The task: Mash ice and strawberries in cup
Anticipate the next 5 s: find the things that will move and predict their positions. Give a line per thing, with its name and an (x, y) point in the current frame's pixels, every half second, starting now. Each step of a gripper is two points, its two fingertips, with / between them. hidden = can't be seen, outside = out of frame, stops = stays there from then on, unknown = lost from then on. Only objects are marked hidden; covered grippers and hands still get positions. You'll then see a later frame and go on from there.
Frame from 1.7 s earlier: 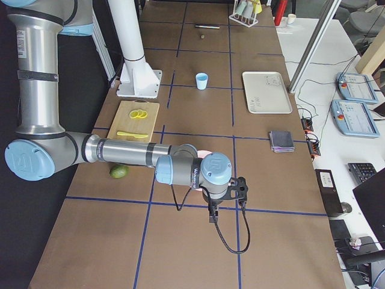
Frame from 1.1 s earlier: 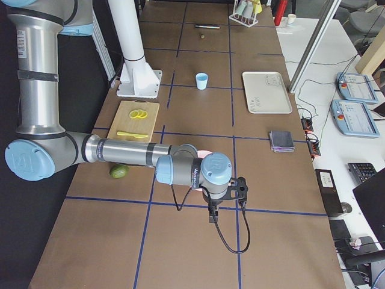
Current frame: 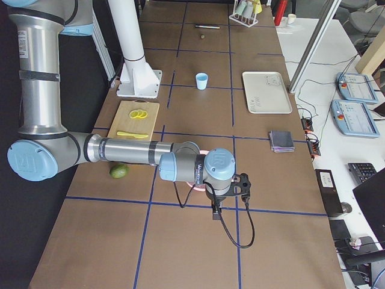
clear ice cube: hidden (208, 181) (208, 181) (208, 181) (208, 181) (208, 181) (208, 181) (208, 181) (208, 180) (209, 176) (209, 172)
robot's right gripper: (215, 191)/(216, 214) (218, 186)/(220, 209) (221, 170)/(222, 190) (217, 158)/(217, 176) (212, 162)/(212, 178) (210, 167)/(210, 181) (209, 169)/(209, 181) (207, 170)/(207, 182) (207, 171)/(207, 182) (207, 173)/(207, 178) (210, 168)/(210, 172)

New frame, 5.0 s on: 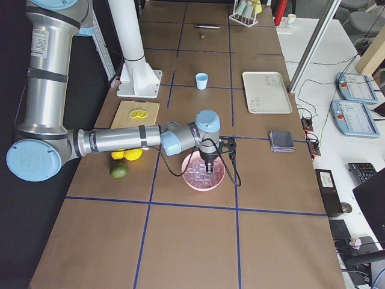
clear ice cube: (209, 172) (216, 135) (223, 100) (209, 82) (206, 79) (204, 78) (203, 76) hidden hidden hidden hidden
robot's right gripper: (210, 167)/(210, 172) (226, 139)/(226, 143) (223, 97)/(223, 101) (209, 79)/(209, 82) (204, 75)/(204, 78) (203, 73)/(203, 76) (203, 73)/(203, 76) (202, 71)/(203, 77) (203, 66)/(204, 76) (211, 67)/(211, 77) (211, 78)/(211, 89)

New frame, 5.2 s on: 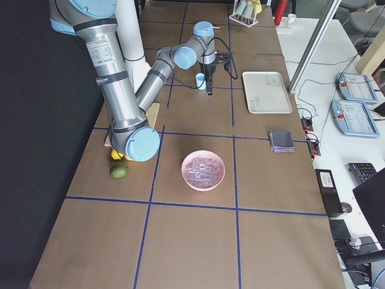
robot's right gripper: (210, 84)/(210, 96) (206, 112)/(206, 127) (200, 137)/(200, 152) (196, 153)/(197, 167) (195, 164)/(196, 175) (198, 168)/(199, 177) (199, 168)/(200, 177) (199, 167)/(200, 176) (198, 169)/(199, 178) stops

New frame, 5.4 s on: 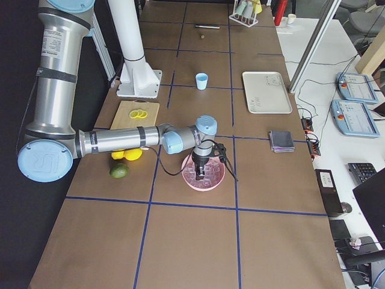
clear ice cube: (200, 179) (198, 172) (195, 165) (199, 140) (204, 109) (209, 78) (207, 77) (205, 76) (203, 76) hidden hidden
robot's right gripper: (196, 171)/(198, 180) (197, 173)/(197, 177) (193, 164)/(194, 168) (199, 143)/(200, 148) (214, 104)/(215, 107) (210, 75)/(210, 78) (206, 68)/(206, 71) (204, 71)/(204, 73) (203, 74)/(203, 76) (202, 73)/(201, 75) (201, 70)/(200, 76)

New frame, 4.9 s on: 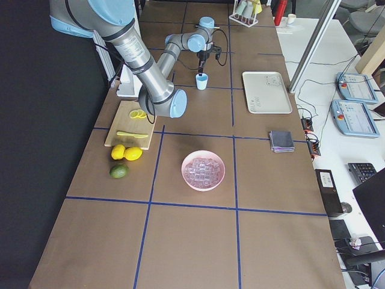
robot's right gripper: (201, 71)/(200, 76) (201, 66)/(200, 75) (204, 59)/(202, 70) (208, 67)/(206, 80) (206, 96)/(206, 111) (203, 126)/(204, 143) (202, 141)/(201, 158) (201, 147)/(200, 164) (199, 154)/(198, 171) stops

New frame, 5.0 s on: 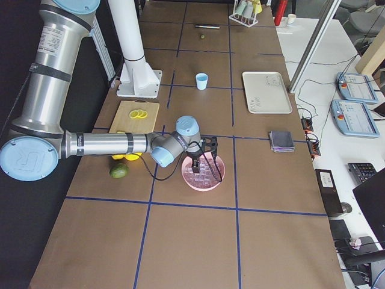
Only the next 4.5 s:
clear ice cube: (201, 172) (201, 172) (201, 172) (201, 172) (201, 172) (201, 170) (203, 164) (203, 144) (204, 115) (204, 87)
robot's right gripper: (199, 155)/(198, 171) (199, 159)/(199, 172) (201, 159)/(202, 171) (202, 161)/(203, 172) (202, 162)/(203, 173) (202, 164)/(203, 170) (204, 156)/(205, 161) (214, 134)/(215, 139) (221, 93)/(221, 96) (208, 73)/(208, 76)

